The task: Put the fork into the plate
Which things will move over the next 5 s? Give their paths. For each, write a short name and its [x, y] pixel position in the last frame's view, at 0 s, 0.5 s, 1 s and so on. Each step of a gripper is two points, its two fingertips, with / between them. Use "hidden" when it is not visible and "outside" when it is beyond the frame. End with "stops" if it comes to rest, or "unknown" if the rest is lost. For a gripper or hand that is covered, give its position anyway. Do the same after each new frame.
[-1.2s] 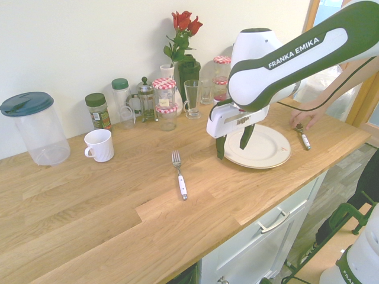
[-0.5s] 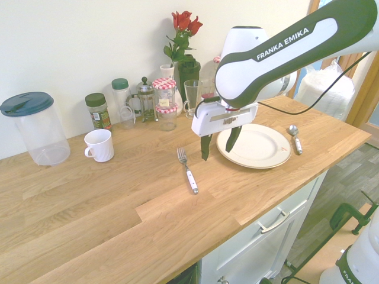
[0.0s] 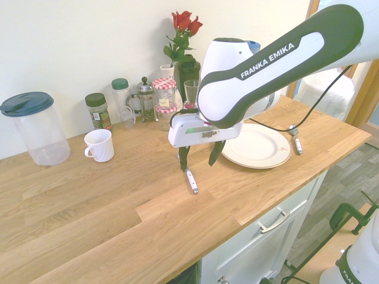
white-handled fork: [187, 170] [187, 170] [187, 170] [187, 170] [187, 167] [186, 162] [194, 157] [215, 151] [236, 145] [247, 142] [247, 144]
robot gripper: [184, 172]/[211, 166] [178, 180]/[206, 174] [178, 183]/[201, 178] [181, 183]/[196, 181] [183, 179]/[194, 177] [185, 173]/[193, 172] [194, 167]/[200, 166] [214, 159]/[221, 159] [235, 152]/[242, 152] [245, 148]/[253, 149] [244, 149]/[253, 151]

